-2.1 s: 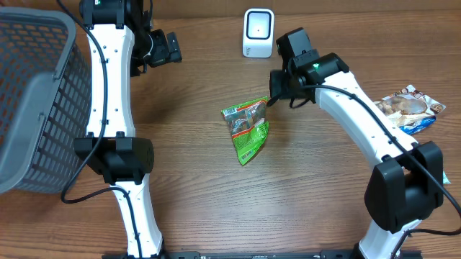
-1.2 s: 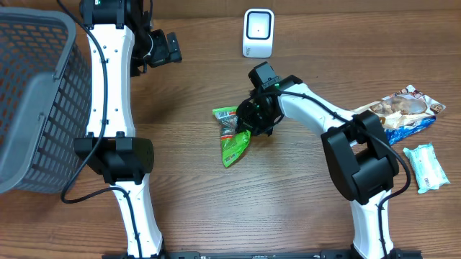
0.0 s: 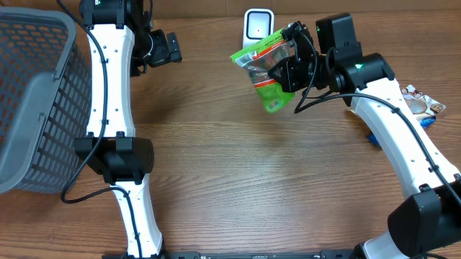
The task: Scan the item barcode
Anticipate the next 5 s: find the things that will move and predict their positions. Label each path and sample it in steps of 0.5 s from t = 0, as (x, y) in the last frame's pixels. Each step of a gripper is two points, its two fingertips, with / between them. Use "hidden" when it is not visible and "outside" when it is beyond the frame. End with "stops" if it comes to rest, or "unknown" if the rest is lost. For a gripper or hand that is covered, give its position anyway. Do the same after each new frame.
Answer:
green snack bag: (267, 68) (280, 31) (285, 23) (285, 28) (285, 24) (289, 25) (286, 22) (284, 22) (283, 23) (284, 25) (341, 46)
robot's right gripper: (272, 72)/(272, 72) (287, 28)/(287, 28) (288, 18)/(288, 18) (281, 22)/(281, 22) (289, 8)/(289, 8) (287, 20)/(287, 20) (284, 18)/(285, 18) (281, 18)/(281, 18) (283, 18)/(283, 18) (281, 26)/(281, 26) (341, 48)/(341, 48)

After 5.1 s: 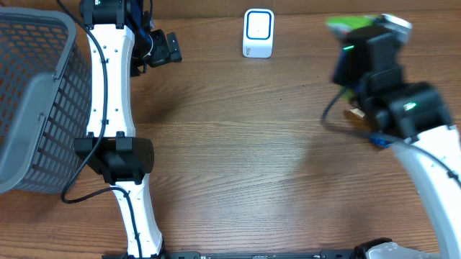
green snack bag: (355, 52) (371, 92) (388, 133) (397, 157) stops
beige and brown snack pouch: (392, 105) (389, 102) (386, 100) stops
robot's left gripper: (143, 73)/(178, 61) (143, 73)/(178, 61) (143, 73)/(177, 61) (143, 73)/(178, 61) (143, 73)/(178, 61) (142, 73)/(177, 61) (142, 73)/(176, 61) (142, 73)/(176, 61) (142, 73)/(176, 61) (157, 68)/(194, 58) (145, 55)/(185, 50)
robot's right gripper: (363, 62)/(363, 62) (418, 111)/(425, 122) (417, 85)/(437, 109) (392, 102)/(433, 111) (412, 134)/outside (383, 106)/(434, 105) (350, 140)/(390, 139) (338, 147)/(376, 143) stops

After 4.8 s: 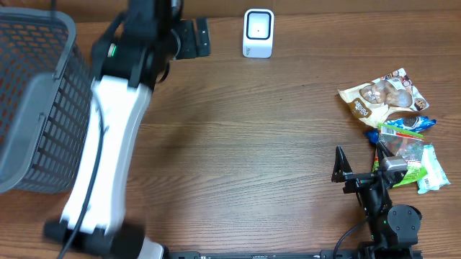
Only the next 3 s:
robot's left gripper: (157, 37)/(199, 31) (133, 103)/(169, 98) (134, 144)/(171, 143) (133, 152)/(171, 151) stops

